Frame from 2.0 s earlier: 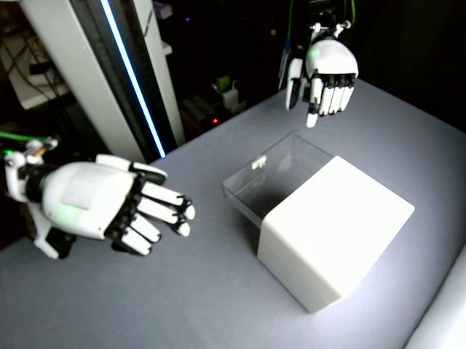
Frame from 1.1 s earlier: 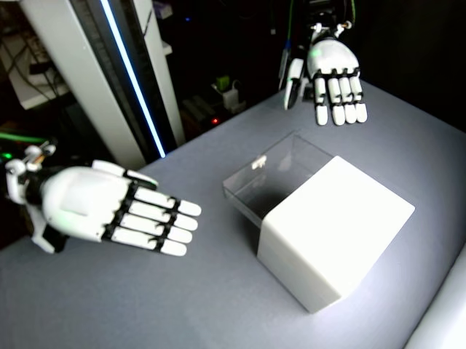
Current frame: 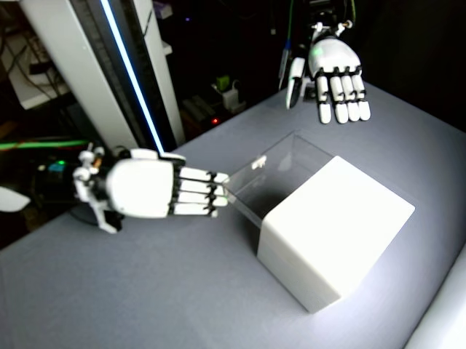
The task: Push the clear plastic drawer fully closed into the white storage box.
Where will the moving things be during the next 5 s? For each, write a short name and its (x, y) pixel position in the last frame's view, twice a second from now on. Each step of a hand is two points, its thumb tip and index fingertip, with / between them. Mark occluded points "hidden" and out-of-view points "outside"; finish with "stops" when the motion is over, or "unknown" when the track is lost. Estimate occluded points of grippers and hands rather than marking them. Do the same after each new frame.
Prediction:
left robot hand: (185, 163)/(229, 178) (200, 161)/(244, 174) (215, 158)/(257, 166) (228, 155)/(266, 160) (232, 155)/(269, 160) (234, 151)/(271, 154) (235, 149)/(274, 151) (236, 152)/(276, 156) (238, 155)/(278, 160) (237, 154)/(277, 159) (237, 152)/(276, 156)
right robot hand: (288, 108)/(325, 122) (290, 108)/(327, 121) (297, 107)/(329, 121) (303, 105)/(334, 117) (305, 104)/(336, 116) (305, 104)/(337, 116) (306, 104)/(337, 115) (309, 104)/(338, 114) (312, 103)/(339, 113) (315, 103)/(340, 112) (317, 103)/(341, 111)

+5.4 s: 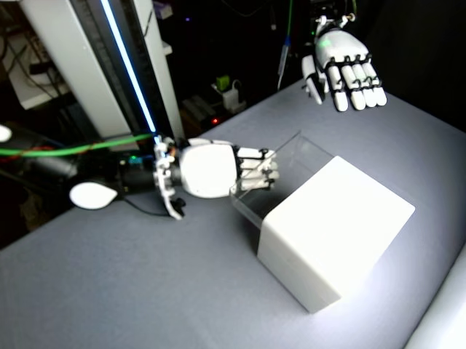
clear plastic drawer: (296, 193) (296, 194) (299, 196) (302, 198) (305, 200) (312, 205) (322, 213) (330, 219) (333, 221) stops
left robot hand: (236, 150)/(275, 154) (226, 139)/(270, 141) (222, 130)/(270, 129) (222, 133)/(271, 132) (223, 139)/(272, 139) (227, 148)/(276, 152) (236, 154)/(288, 159) (240, 159)/(294, 164) (240, 163)/(294, 170) stops

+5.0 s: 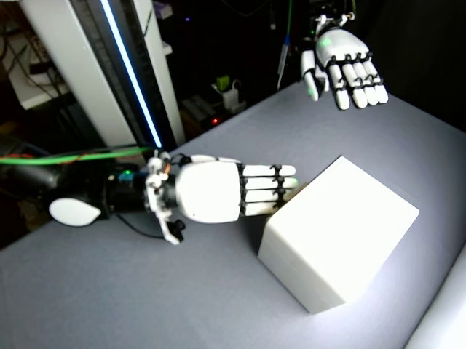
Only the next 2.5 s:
left robot hand: (241, 164)/(295, 170) (242, 163)/(296, 170) (242, 164)/(296, 172) (224, 149)/(277, 158) (205, 135)/(258, 144) (194, 126)/(246, 136)

